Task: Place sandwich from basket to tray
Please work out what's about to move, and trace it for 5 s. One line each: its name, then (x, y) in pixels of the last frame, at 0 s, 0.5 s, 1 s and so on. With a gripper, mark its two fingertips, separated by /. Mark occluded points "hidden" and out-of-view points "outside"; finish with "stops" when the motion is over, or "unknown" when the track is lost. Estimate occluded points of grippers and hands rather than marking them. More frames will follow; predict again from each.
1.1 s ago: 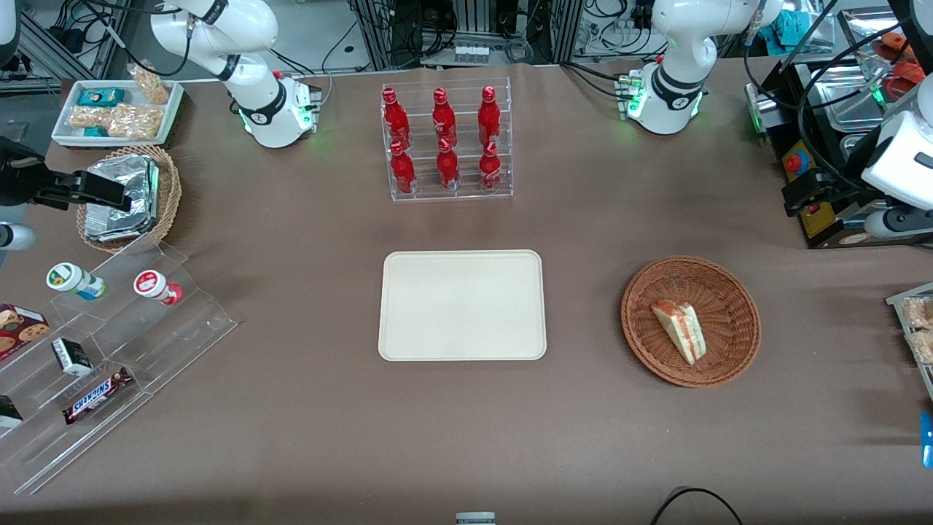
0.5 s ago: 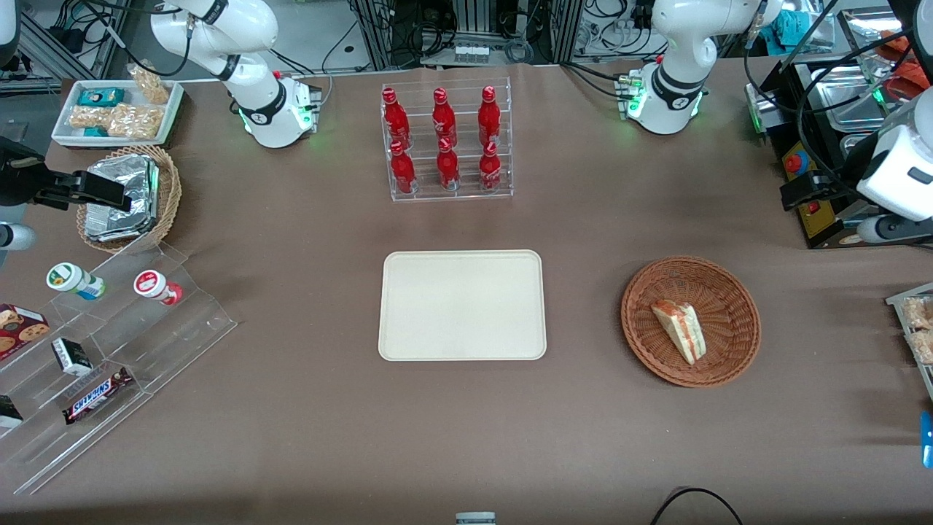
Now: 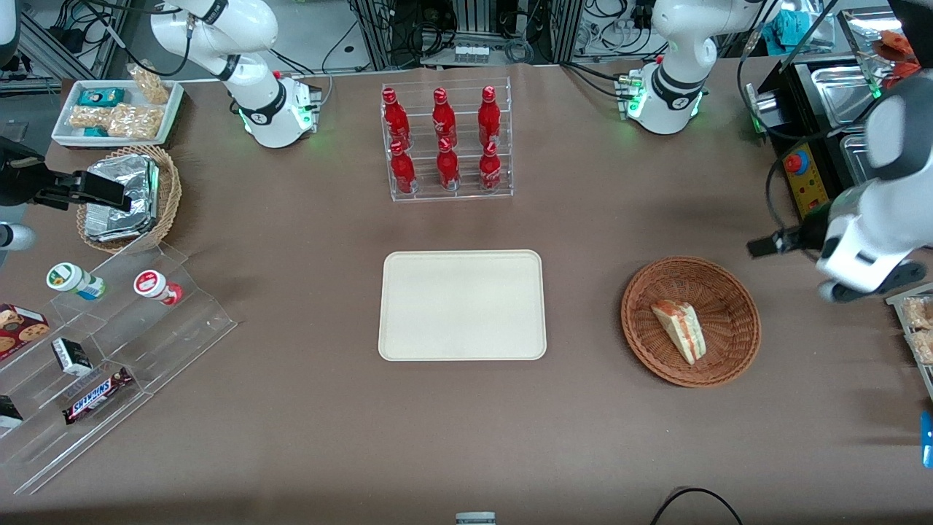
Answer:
triangular sandwich: (679, 330) (679, 330) (679, 330) (679, 330) (679, 330) (679, 330) (677, 327) (604, 321) (510, 309) (486, 309) (471, 309)
gripper: (752, 249)/(800, 234) (711, 304)/(747, 282) (675, 331)/(710, 309) (670, 327)/(703, 306) (666, 324)/(698, 304) (667, 318)/(689, 305) (673, 315)/(680, 311) (606, 304)/(613, 302) (516, 289)/(524, 289) (477, 294)/(485, 293) (468, 294)/(476, 293)

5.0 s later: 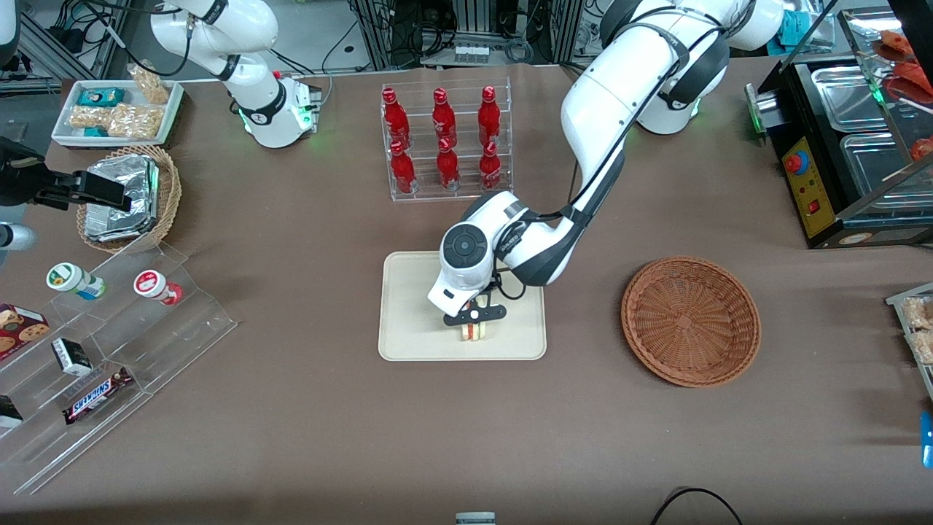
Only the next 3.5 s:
gripper: (468, 294)/(476, 293) (463, 289)/(478, 287) (452, 300)/(490, 294) (522, 315)/(569, 307) (672, 261)/(728, 257) (759, 226)/(819, 224) (769, 202)/(832, 200) (768, 184)/(832, 182)

